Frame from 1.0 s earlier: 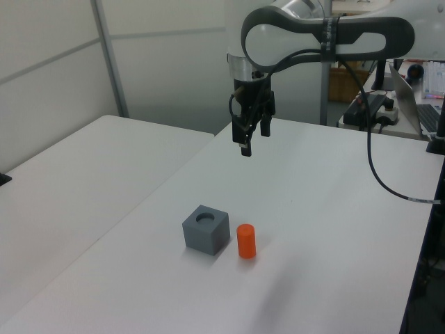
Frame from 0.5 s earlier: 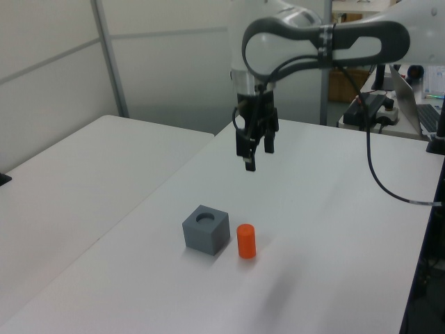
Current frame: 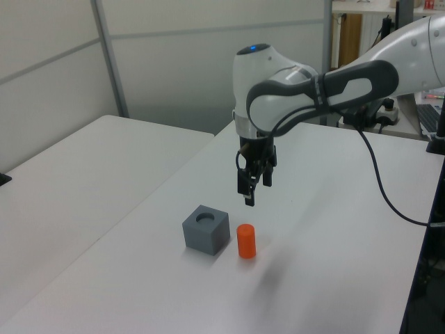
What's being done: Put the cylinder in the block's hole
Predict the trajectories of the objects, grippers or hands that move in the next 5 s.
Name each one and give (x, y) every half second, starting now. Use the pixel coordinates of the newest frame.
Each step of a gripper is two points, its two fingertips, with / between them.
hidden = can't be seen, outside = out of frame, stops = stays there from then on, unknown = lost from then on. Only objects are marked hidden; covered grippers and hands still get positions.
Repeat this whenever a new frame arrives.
orange cylinder: (246, 241) (246, 241) (246, 241) (246, 240) (247, 220) (224, 190) (208, 200) (204, 204) (205, 207) stops
black robot gripper: (250, 205)/(268, 185) (242, 225)/(258, 204) (235, 246)/(250, 223) (241, 241)/(249, 228) (241, 220)/(249, 207) (217, 190)/(227, 176) (201, 200)/(211, 187) (197, 203)/(208, 190) (198, 207)/(209, 193) (196, 210)/(213, 193) (200, 190)/(220, 170)

